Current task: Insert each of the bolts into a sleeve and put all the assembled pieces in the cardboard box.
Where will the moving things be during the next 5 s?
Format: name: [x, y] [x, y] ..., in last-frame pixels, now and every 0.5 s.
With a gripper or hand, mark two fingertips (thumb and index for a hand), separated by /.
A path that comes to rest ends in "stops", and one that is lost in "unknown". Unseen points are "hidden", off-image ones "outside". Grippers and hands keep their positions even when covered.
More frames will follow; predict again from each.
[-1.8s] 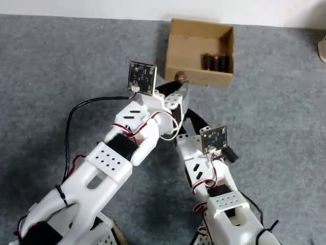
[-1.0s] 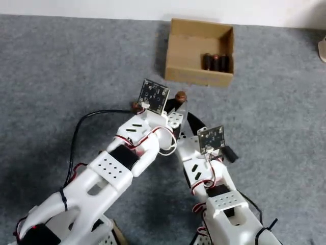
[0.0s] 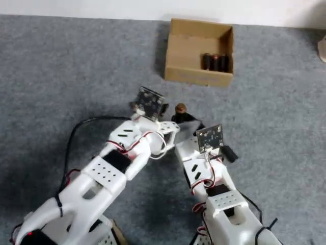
copper-coloured bolt: [181, 118] [188, 117] [194, 116] [201, 115] [204, 85] [206, 58] [202, 43] [202, 54] [196, 58] [190, 63] [184, 67]
black sleeve: [181, 118] [188, 117] [194, 116] [201, 115] [204, 84] [206, 57] [202, 42] [202, 53] [196, 58] [191, 63] [185, 68]
left gripper: [168, 105]/[200, 122] [153, 113]/[192, 133] [138, 121]/[184, 143] [124, 129]/[175, 154] [125, 129]/[163, 144] [125, 129]/[153, 136] [123, 127]/[151, 133] stops
right gripper: [175, 117]/[185, 114] [181, 116]/[193, 114] [188, 116]/[200, 114] [195, 115]/[207, 114] [199, 84]/[210, 83] [201, 55]/[211, 55] [199, 40]/[208, 40] [198, 52]/[207, 52] [213, 52]/[226, 52] [229, 52]/[245, 52] [244, 52]/[264, 52]
human hand on the right: outside outside outside outside outside outside [292, 217]/[268, 200] [287, 209]/[261, 202] outside outside outside

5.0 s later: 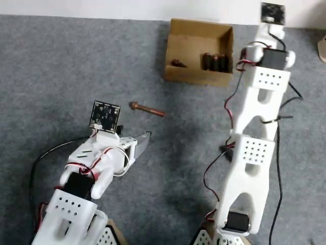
left gripper: [122, 126]/[150, 132] [122, 126]/[150, 132] [122, 126]/[150, 132] [122, 126]/[150, 132] [121, 126]/[149, 132] [87, 115]/[116, 114] [72, 125]/[101, 122] stops
right gripper: [244, 52]/[264, 52] [243, 84]/[262, 84] [246, 108]/[264, 109] [248, 128]/[265, 130] [239, 142]/[253, 137] [238, 154]/[250, 142] [231, 157]/[244, 144] [226, 163]/[240, 150] [226, 163]/[240, 150] [229, 164]/[243, 151] [227, 164]/[241, 153]

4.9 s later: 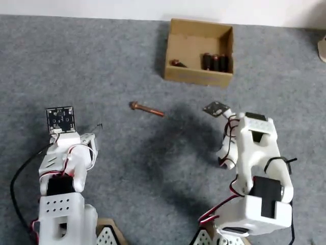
left gripper: [72, 127]/[101, 124] [75, 127]/[104, 125] [77, 126]/[106, 126] [81, 128]/[110, 129] [85, 130]/[115, 133] stops
right gripper: [227, 165]/[241, 153] [225, 158]/[241, 151] [223, 153]/[240, 149] [222, 152]/[239, 151] [221, 151]/[238, 154] [221, 151]/[238, 155] [223, 153]/[236, 155] [224, 154]/[234, 156] [223, 153]/[233, 155] stops

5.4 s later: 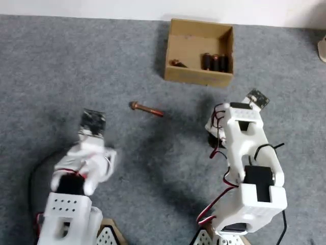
left gripper: [96, 140]/[117, 144] [113, 139]/[133, 146] [110, 145]/[128, 147] [107, 150]/[122, 148] [105, 154]/[117, 146] [102, 156]/[114, 143] [108, 148]/[118, 131] [118, 133]/[127, 116] [125, 125]/[134, 108] [130, 119]/[139, 104] [132, 117]/[140, 103]
right gripper: [222, 150]/[232, 154] [219, 149]/[229, 154] [219, 149]/[229, 154] [219, 149]/[229, 154] [219, 149]/[229, 154] [219, 149]/[229, 154] [216, 154]/[226, 158] stops

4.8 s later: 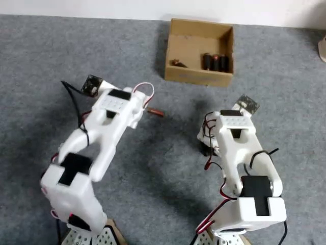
copper-coloured bolt: [147, 109] [146, 110] [146, 111] [144, 114] [135, 123] [134, 117] [138, 132] [138, 130] [147, 119] [161, 129] [169, 107]
black sleeve: hidden hidden hidden hidden hidden hidden hidden hidden [203, 128] [186, 122] [186, 123]
left gripper: [131, 117]/[141, 103] [133, 116]/[140, 104] [134, 114]/[140, 104] [134, 115]/[138, 108] [126, 122]/[129, 116] [124, 115]/[130, 109] [127, 129]/[134, 122] [129, 124]/[137, 119] [141, 109]/[148, 107] [157, 117]/[164, 116] [166, 97]/[173, 96]
right gripper: [215, 156]/[225, 160] [215, 156]/[225, 160] [215, 156]/[225, 160] [215, 156]/[225, 160] [216, 158]/[225, 162] [217, 165]/[227, 169] [216, 161]/[226, 165] [207, 143]/[217, 146] [198, 125]/[209, 128] [180, 119]/[192, 119] [181, 121]/[192, 120]

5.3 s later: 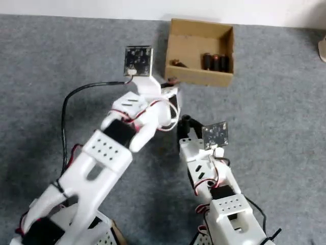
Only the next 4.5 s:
copper-coloured bolt: [174, 94] [174, 95] [174, 97] [172, 101] [173, 106] [174, 114] [180, 121] [186, 121] [189, 122] [201, 120]
black sleeve: [186, 124] [186, 124] [184, 124] [177, 124] [177, 124] [176, 124] [180, 124] [187, 123] [189, 123] [200, 121]
left gripper: [172, 84]/[179, 84] [172, 85]/[179, 85] [172, 87]/[179, 87] [170, 91]/[177, 91] [171, 95]/[178, 94] [172, 105]/[180, 104] [178, 114]/[186, 115] [179, 115]/[195, 119] [171, 115]/[206, 128] [144, 119]/[191, 121]
right gripper: [181, 121]/[192, 121] [181, 121]/[192, 121] [179, 122]/[189, 121] [171, 122]/[181, 120] [171, 122]/[181, 120] [171, 122]/[182, 120] [176, 122]/[186, 120] [181, 121]/[192, 119] [183, 120]/[195, 118] [195, 117]/[207, 117]

